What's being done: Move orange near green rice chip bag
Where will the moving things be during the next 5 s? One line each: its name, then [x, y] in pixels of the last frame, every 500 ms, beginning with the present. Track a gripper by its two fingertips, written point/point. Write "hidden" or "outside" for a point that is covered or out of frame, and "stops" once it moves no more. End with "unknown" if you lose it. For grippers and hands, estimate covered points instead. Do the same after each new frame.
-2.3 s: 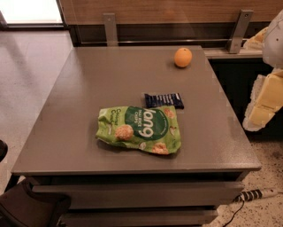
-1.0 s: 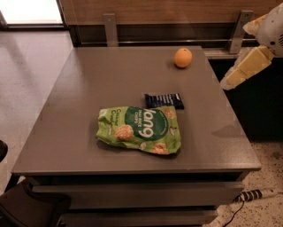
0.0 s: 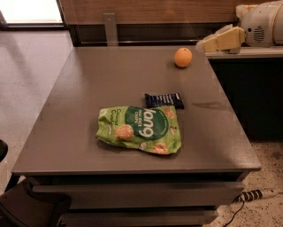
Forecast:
robot gripper: [199, 47]/[205, 40] [199, 43]/[205, 36] [199, 42]/[205, 35] [184, 48]/[190, 41] [170, 56]/[178, 50] [165, 60]/[175, 54] [165, 63]/[177, 56] [169, 66]/[180, 57] [173, 64]/[186, 55] [172, 62]/[183, 54] [171, 61]/[182, 54]

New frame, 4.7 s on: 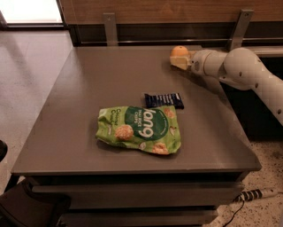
orange: [180, 55] [179, 55] [184, 53] [193, 54] [203, 60] [210, 71] [212, 92] [206, 108] [195, 124] [192, 125] [191, 125]
robot gripper: [172, 61]/[183, 53] [170, 61]/[182, 54] [176, 59]/[186, 51] [184, 59]/[194, 51] [194, 67]/[203, 57] [201, 79]/[209, 69] [201, 100]/[210, 89] [194, 118]/[205, 105] [183, 133]/[195, 120] [180, 135]/[193, 121] [179, 136]/[194, 121]

